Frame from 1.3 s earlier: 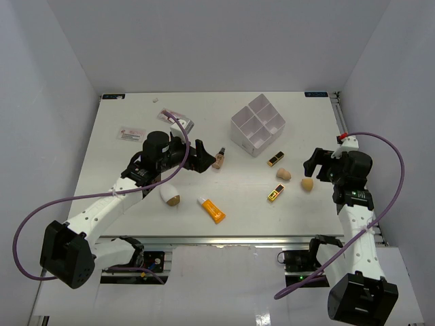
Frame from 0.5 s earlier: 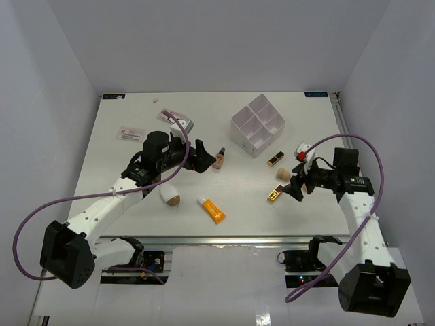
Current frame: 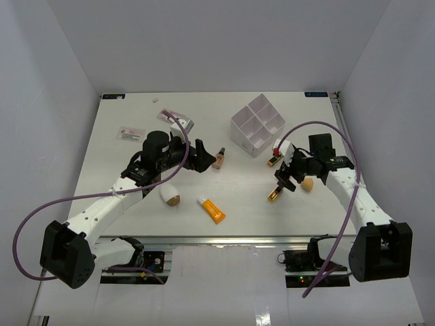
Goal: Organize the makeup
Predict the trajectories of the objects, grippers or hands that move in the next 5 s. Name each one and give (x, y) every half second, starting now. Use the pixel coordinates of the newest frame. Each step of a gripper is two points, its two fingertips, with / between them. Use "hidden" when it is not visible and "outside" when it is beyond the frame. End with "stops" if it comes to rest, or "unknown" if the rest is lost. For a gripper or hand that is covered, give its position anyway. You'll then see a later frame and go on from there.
beige gourd-shaped makeup sponge: hidden hidden hidden (284, 162) (280, 129) (280, 122) (279, 122) stops
robot's right gripper: (277, 183)/(285, 165) (281, 180)/(291, 169) (282, 178)/(287, 172) (283, 167)/(284, 166) (279, 119)/(280, 118) (280, 124)/(281, 124) (279, 127)/(280, 127) (274, 123)/(281, 125) (274, 121)/(282, 124) (277, 121)/(281, 122) (278, 122)/(282, 123)

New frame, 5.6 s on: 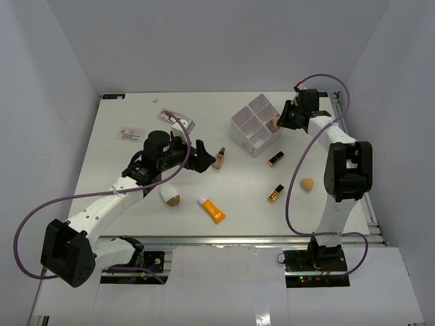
robot's right gripper: (277, 124)/(280, 125) (277, 125)/(277, 125) (278, 125)/(278, 125) (279, 123)/(279, 123) (279, 126)/(280, 126) (276, 121)/(281, 125) (277, 118)/(283, 120) (279, 115)/(279, 115) (277, 123)/(278, 123) (282, 111)/(282, 111) (301, 164)/(314, 158)

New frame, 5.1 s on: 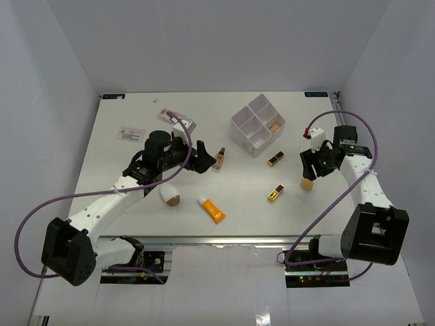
tan teardrop makeup sponge: (307, 184) (307, 184) (309, 183) (309, 167) hidden hidden hidden hidden hidden hidden (274, 125)
robot's right gripper: (303, 175)/(315, 169) (303, 187)/(314, 181) (307, 183)/(311, 181) (306, 159)/(307, 158) (282, 130)/(283, 129) (275, 123)/(275, 122) (275, 124)/(274, 123) (276, 128)/(275, 124) (277, 129)/(275, 118) (278, 123)/(279, 112) (280, 118)/(281, 116)

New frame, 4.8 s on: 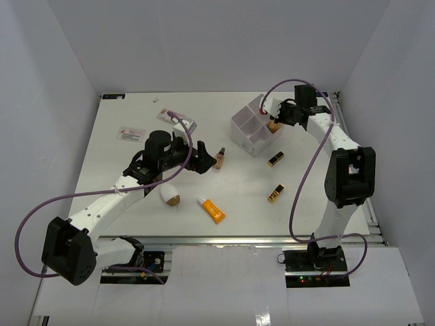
robot's right gripper: (280, 118)/(281, 114) (277, 124)/(278, 123) (276, 127)/(276, 126) (278, 117)/(280, 114) (273, 184)/(273, 162) (279, 206)/(268, 185) (279, 201)/(271, 186) (276, 189)/(274, 184) (275, 134)/(275, 129) (273, 113)/(272, 108) (273, 118)/(271, 112)

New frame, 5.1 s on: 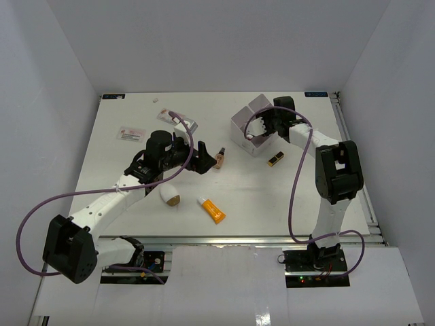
black and gold lipstick: (275, 159) (275, 159) (275, 159) (275, 159) (275, 157) hidden hidden hidden hidden (265, 122) (265, 122)
robot's left gripper: (200, 153)/(216, 161) (200, 153)/(216, 161) (200, 153)/(216, 161) (200, 153)/(216, 161) (200, 153)/(216, 161) (200, 153)/(216, 161) (200, 153)/(216, 161) (200, 153)/(216, 161) (201, 154)/(217, 162) (207, 160)/(217, 165) (215, 146)/(231, 149)
robot's right gripper: (273, 119)/(270, 110) (276, 113)/(276, 99) (282, 166)/(277, 148) (276, 165)/(270, 151) (276, 163)/(273, 157) (279, 149)/(277, 144) (274, 118)/(273, 113) (271, 117)/(270, 112) (271, 119)/(268, 107) (276, 124)/(283, 109) (278, 162)/(287, 150)

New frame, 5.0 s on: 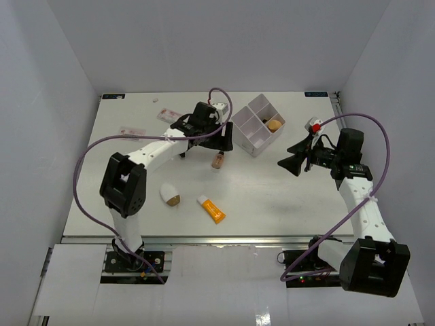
foundation bottle with black cap: (219, 159) (219, 159) (218, 159) (216, 161) (224, 162) (240, 164) (249, 166) (252, 166) (252, 166) (253, 165) (260, 146)
robot's left gripper: (215, 145)/(232, 148) (206, 153)/(219, 158) (210, 159)/(222, 162) (211, 164)/(219, 167) (215, 171)/(223, 173) (240, 173)/(245, 177) (249, 170)/(254, 175) (251, 170)/(256, 175) (251, 170)/(256, 175) (249, 166)/(259, 176) (237, 157)/(251, 168)
robot's right gripper: (278, 162)/(287, 150) (279, 162)/(288, 149) (280, 162)/(289, 150) (280, 162)/(289, 150) (274, 166)/(281, 155) (255, 163)/(261, 155) (250, 158)/(257, 154) (250, 159)/(253, 157) (250, 159)/(251, 158) (250, 159)/(251, 157) (257, 138)/(259, 137)

